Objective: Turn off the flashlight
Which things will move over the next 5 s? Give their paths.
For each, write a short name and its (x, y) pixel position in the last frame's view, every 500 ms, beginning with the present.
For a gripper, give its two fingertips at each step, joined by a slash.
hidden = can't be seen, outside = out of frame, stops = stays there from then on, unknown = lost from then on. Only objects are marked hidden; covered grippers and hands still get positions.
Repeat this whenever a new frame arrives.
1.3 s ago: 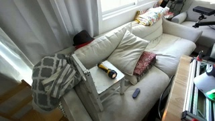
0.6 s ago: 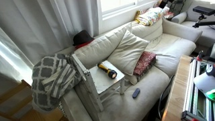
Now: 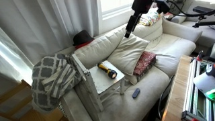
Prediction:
gripper: (132, 31)/(127, 37) (116, 47)/(112, 54) (112, 51)/(108, 57) (111, 53)/(107, 59) (111, 61)/(108, 64) (109, 67)/(109, 67) (110, 68)/(110, 68) stops

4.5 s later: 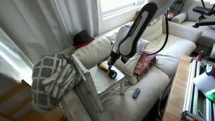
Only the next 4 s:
gripper: (109, 69)/(109, 69) (109, 69)/(109, 69) (109, 68)/(109, 68) (109, 65)/(108, 65) (108, 60)/(104, 63) (113, 56)/(109, 60) (120, 51)/(117, 54) (128, 45)/(127, 48) (131, 44)/(130, 47)

